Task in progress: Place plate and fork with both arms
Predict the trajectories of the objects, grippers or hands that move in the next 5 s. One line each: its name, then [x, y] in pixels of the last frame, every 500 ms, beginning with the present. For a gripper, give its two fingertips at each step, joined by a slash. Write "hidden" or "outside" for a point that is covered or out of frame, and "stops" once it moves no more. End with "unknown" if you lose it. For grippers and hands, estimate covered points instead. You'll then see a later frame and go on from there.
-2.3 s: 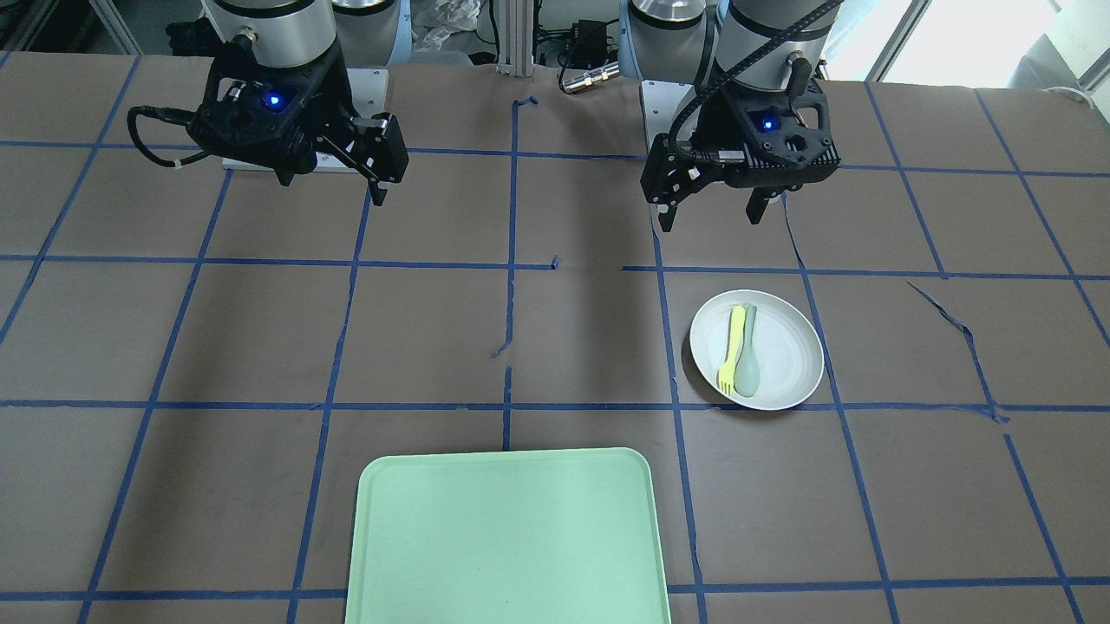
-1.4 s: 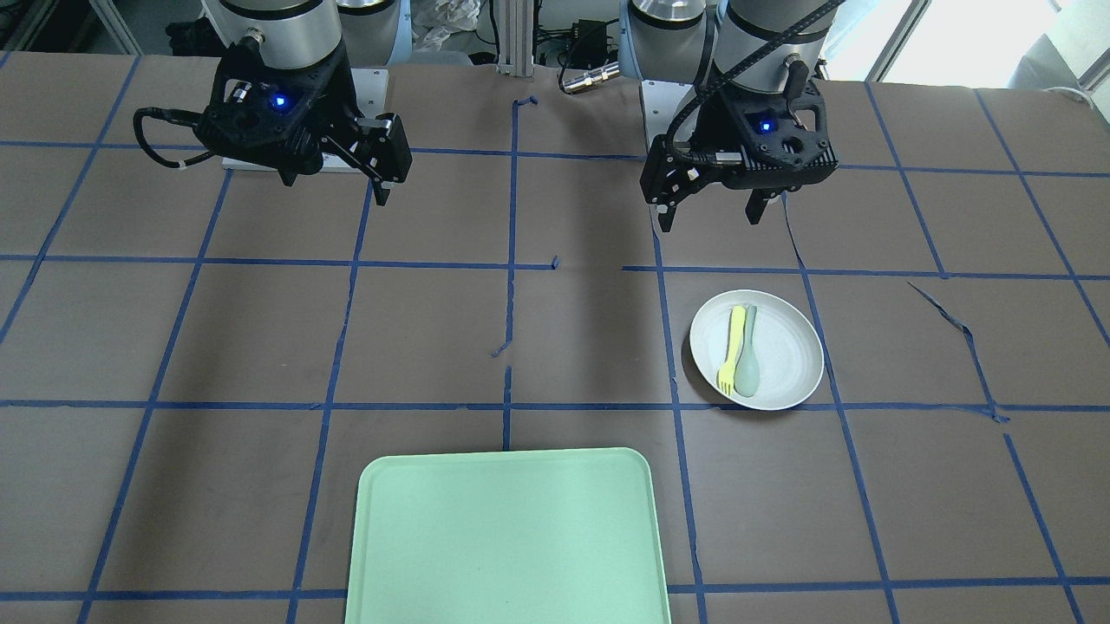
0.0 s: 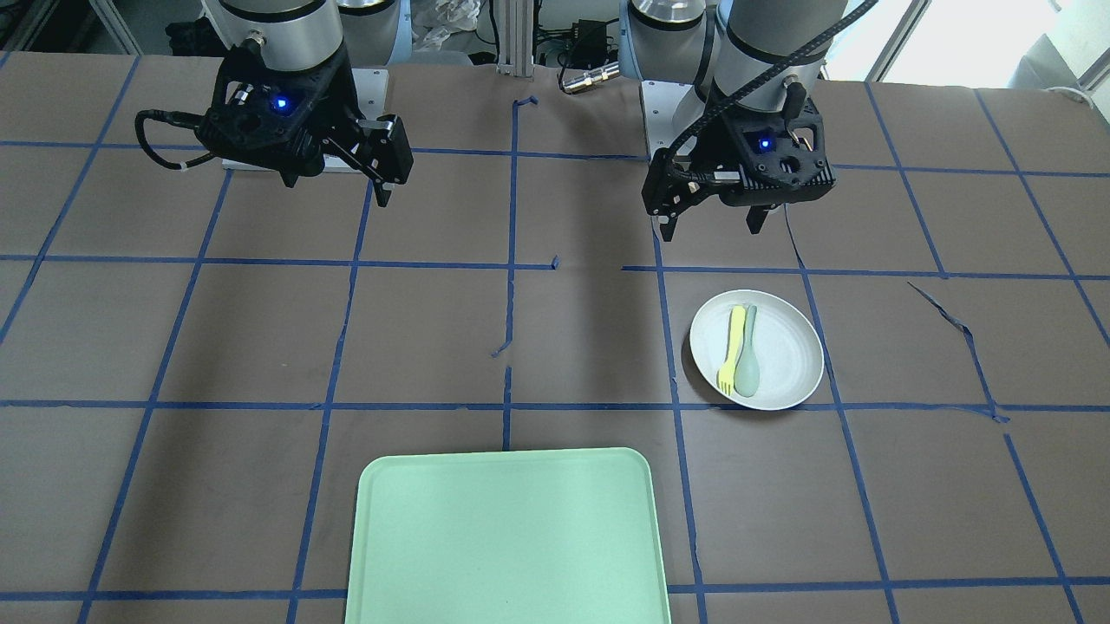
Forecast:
white round plate: [756, 350] [756, 350] [756, 350] [756, 350] [756, 350] [756, 350] [756, 350] [741, 354] [720, 361] [639, 425] [558, 489]
yellow plastic fork: [732, 350] [732, 350] [732, 350] [732, 350] [732, 350] [732, 350] [732, 350] [717, 353] [696, 357] [616, 426] [536, 494]
pale green spoon: [747, 352] [747, 352] [747, 352] [747, 352] [747, 352] [747, 352] [747, 352] [734, 354] [715, 357] [638, 419] [562, 480]
robot's left gripper: [751, 234]/[672, 241] [778, 292]/[705, 294] [771, 340]/[712, 334] [752, 340]/[710, 333] [823, 339]/[779, 335] [844, 336]/[808, 334] [819, 343]/[799, 341] [805, 343]/[797, 343] [765, 361]/[763, 361] [703, 390]/[702, 390] [628, 455]/[626, 456]

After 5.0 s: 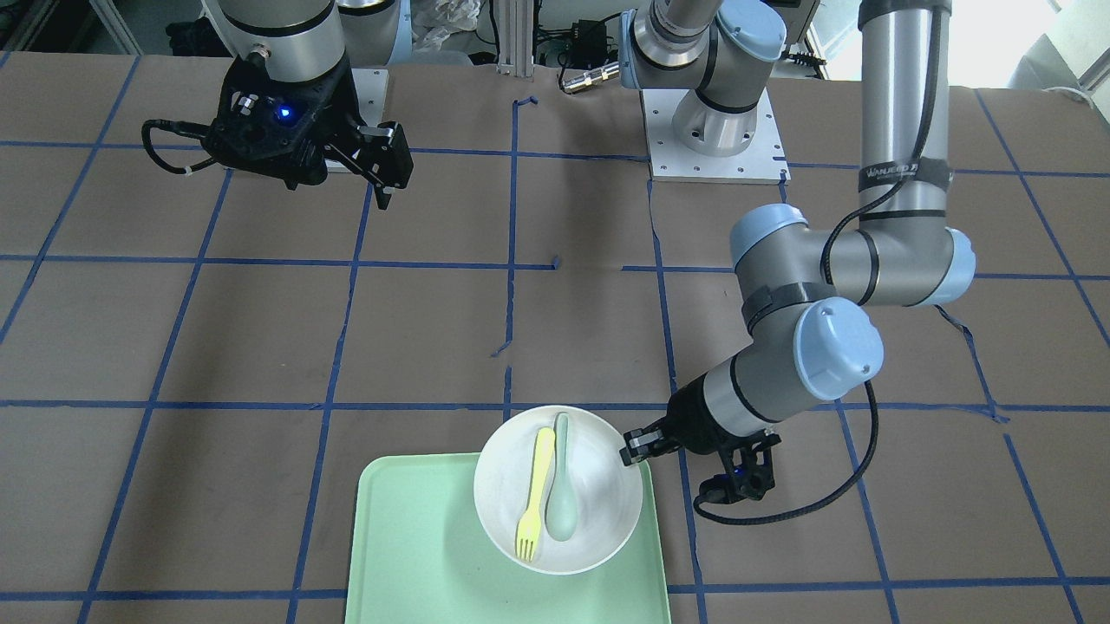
white round plate: [558, 489] [542, 510] [525, 532] [515, 544] stops
yellow plastic fork: [536, 494] [520, 516] [504, 538] [494, 551] stops
pale green spoon: [562, 480] [546, 502] [531, 523] [522, 536] stops
robot's left gripper: [628, 455]/[626, 456] [598, 505]/[596, 506] [586, 510]/[583, 511] [612, 500]/[578, 512] [666, 449]/[598, 461] [714, 333]/[637, 342] [723, 241]/[647, 251] [723, 229]/[647, 238] stops
robot's right gripper: [383, 206]/[301, 187] [383, 206]/[301, 187] [384, 205]/[302, 186] [384, 205]/[302, 186] [383, 205]/[301, 186] [383, 205]/[301, 186] [379, 205]/[296, 186] [382, 223]/[298, 205] [404, 318]/[322, 306] [462, 441]/[386, 440] [484, 514]/[410, 513]

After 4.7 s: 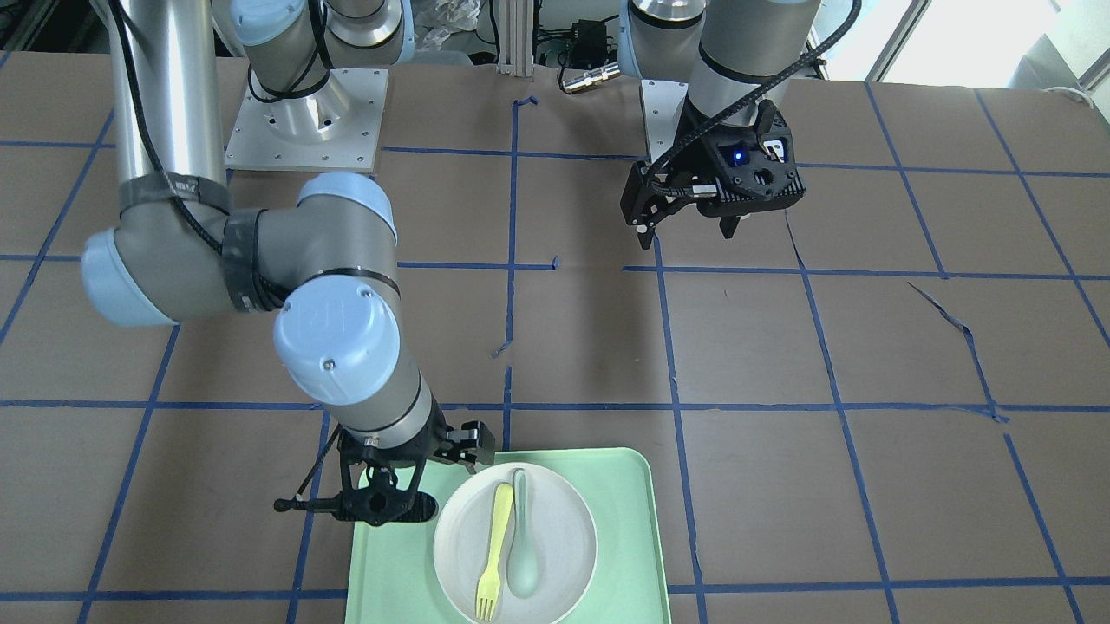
yellow plastic fork: [494, 551] [494, 551] [494, 551] [494, 551] [494, 551] [494, 551] [494, 551] [494, 551] [495, 552] [485, 555] [458, 560]
robot's right gripper: [471, 483]/[397, 481] [497, 521]/[426, 522] [514, 520]/[454, 523] [505, 523]/[463, 525] [502, 522]/[465, 524] [503, 521]/[467, 522] [502, 518]/[470, 519] [509, 517]/[477, 518] [504, 518]/[484, 519] [503, 518]/[486, 519] [473, 516]/[455, 516]

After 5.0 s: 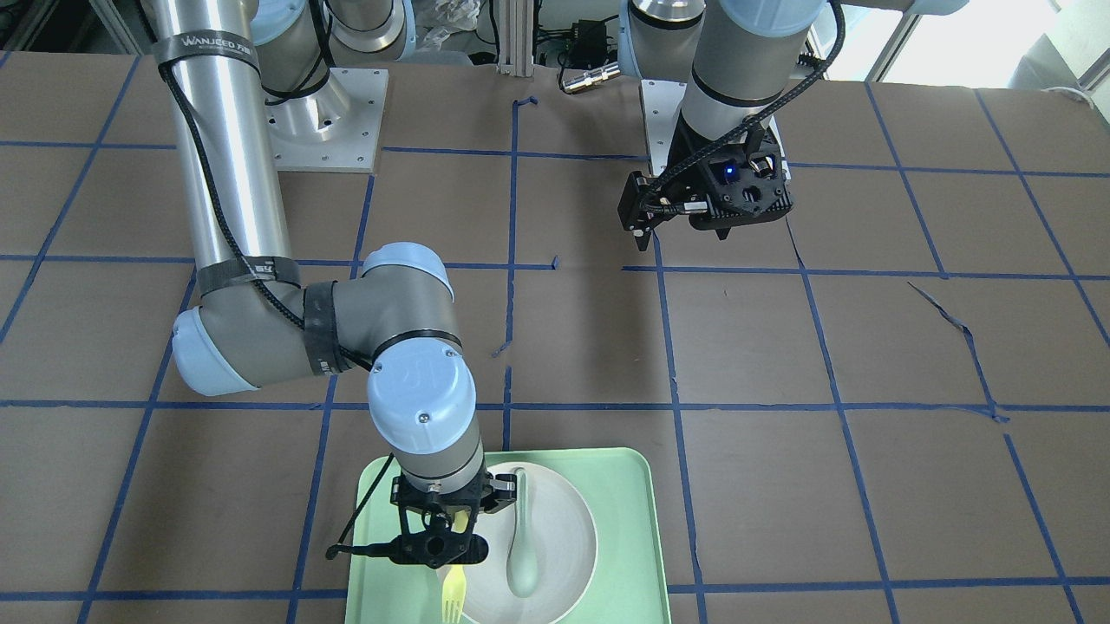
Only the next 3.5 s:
yellow plastic fork: [458, 560] [421, 564] [400, 559] [388, 556] stops
robot's right gripper: [473, 516]/[455, 516] [411, 524]/[393, 523] [404, 521]/[381, 521] [413, 480]/[347, 481] [352, 356]/[271, 350] [331, 239]/[245, 231] [337, 191]/[253, 183] [340, 188]/[254, 186]

